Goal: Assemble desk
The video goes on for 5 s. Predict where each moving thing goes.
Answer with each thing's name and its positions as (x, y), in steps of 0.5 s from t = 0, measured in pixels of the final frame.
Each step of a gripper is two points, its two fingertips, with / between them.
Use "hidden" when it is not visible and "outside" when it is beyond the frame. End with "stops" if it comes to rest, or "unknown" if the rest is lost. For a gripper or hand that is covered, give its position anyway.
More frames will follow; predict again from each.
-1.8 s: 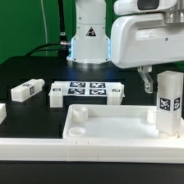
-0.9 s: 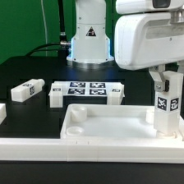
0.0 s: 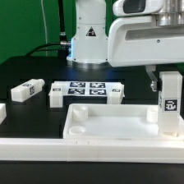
white desk leg: (170, 104) (169, 104) (169, 105) (169, 105) (169, 105) (169, 105) (169, 105) (168, 105) (164, 105) (162, 106) (162, 106)
white desk top: (124, 125) (124, 125) (124, 125) (124, 125) (124, 125) (124, 125) (123, 125) (122, 125) (119, 123) stops
gripper: (161, 89)/(179, 89) (161, 89)/(177, 91) (161, 88)/(176, 91) (153, 87)/outside (151, 90)/outside (153, 93)/outside (154, 93)/(182, 88) (161, 92)/(175, 89) (154, 92)/(172, 91) (154, 91)/(171, 92) (156, 89)/(170, 92)

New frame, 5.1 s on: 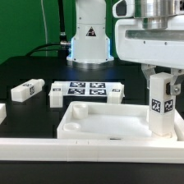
white desk leg: (162, 106) (164, 106) (165, 106) (165, 106) (165, 106) (164, 106) (165, 106) (164, 106) (165, 106) (167, 106) (169, 107)
white desk top: (118, 122) (118, 122) (118, 122) (118, 122) (118, 122) (117, 122) (118, 123) (119, 123) (120, 124) (122, 124) (123, 124)
gripper: (157, 89)/(170, 93) (152, 88)/(180, 94) (148, 90)/outside (146, 94)/(182, 90) (149, 94)/(180, 89) (158, 92)/(172, 90) (157, 92)/(174, 91) (157, 91)/(174, 92) (160, 90)/(174, 93) (162, 89)/(177, 93) (152, 89)/outside

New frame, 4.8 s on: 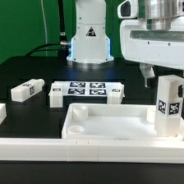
gripper: (154, 88)/(182, 94) (151, 90)/outside (152, 93)/outside (154, 94)/outside (163, 93)/(179, 91) (158, 92)/(176, 92) (162, 90)/(178, 93) (167, 89)/(179, 93) (158, 87)/outside (155, 89)/outside (156, 89)/outside

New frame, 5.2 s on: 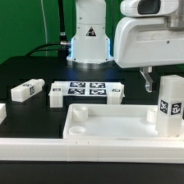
white desk leg: (170, 107) (170, 107) (169, 107) (168, 107) (159, 107) (147, 106) (150, 105) (152, 104) (154, 102) (155, 100) (153, 96)
white desk top: (124, 125) (124, 125) (123, 125) (122, 124) (115, 121) (109, 118) (107, 120) (108, 121) (108, 122) (108, 122) (106, 120)
gripper: (156, 90)/outside (158, 91)/(182, 87) (162, 90)/(177, 88) (160, 89)/(178, 89) (153, 89)/(170, 91) (141, 88)/(160, 92) (126, 72)/(162, 77) (125, 72)/(161, 77) (121, 68)/(155, 70) (122, 68)/(156, 70) (116, 66)/(150, 66)

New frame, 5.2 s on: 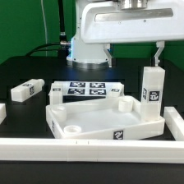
gripper: (117, 66)/(150, 66) (112, 49)/(145, 47) (109, 52)/(141, 49) (96, 70)/(125, 70) (96, 70)/(125, 70) (98, 71)/(127, 71) (102, 73)/(131, 73) (94, 77)/(122, 77) (90, 79)/(117, 80) (86, 82)/(112, 83) (92, 85)/(118, 87)

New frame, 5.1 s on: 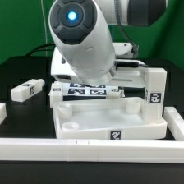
white desk leg: (115, 95) (115, 95) (115, 95) (115, 95) (113, 95) (108, 92) (99, 73) (100, 77) (98, 72) (97, 68) (90, 70)
gripper: (93, 86)/(120, 87) (96, 87)/(122, 88) (96, 91)/(123, 92) (98, 94)/(124, 95) (101, 96)/(119, 97) (102, 94)/(113, 95) (93, 73)/(106, 73) (93, 78)/(106, 77) (93, 67)/(107, 66) (88, 59)/(103, 58) (82, 60)/(98, 59)

